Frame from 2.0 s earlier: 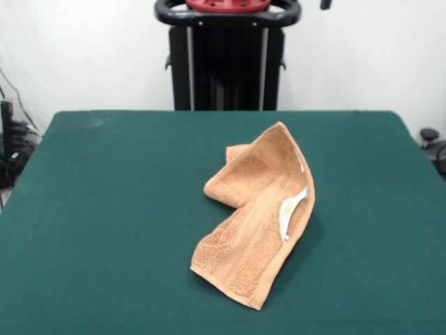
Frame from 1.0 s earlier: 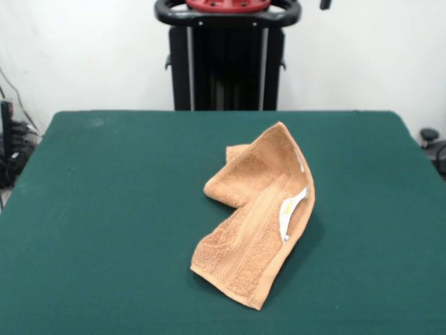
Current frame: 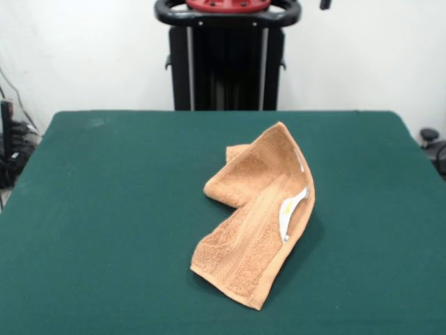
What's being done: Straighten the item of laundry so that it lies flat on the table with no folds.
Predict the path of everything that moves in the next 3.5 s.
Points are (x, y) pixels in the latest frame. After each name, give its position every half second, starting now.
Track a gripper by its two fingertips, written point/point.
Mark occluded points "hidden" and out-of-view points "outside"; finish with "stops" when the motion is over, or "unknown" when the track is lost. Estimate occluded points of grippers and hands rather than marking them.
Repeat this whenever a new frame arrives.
gripper: (318, 4)/outside (318, 4)/outside (318, 4)/outside (318, 4)/outside (318, 4)/outside (311, 2)/outside (307, 0)/(307, 0) (316, 3)/outside

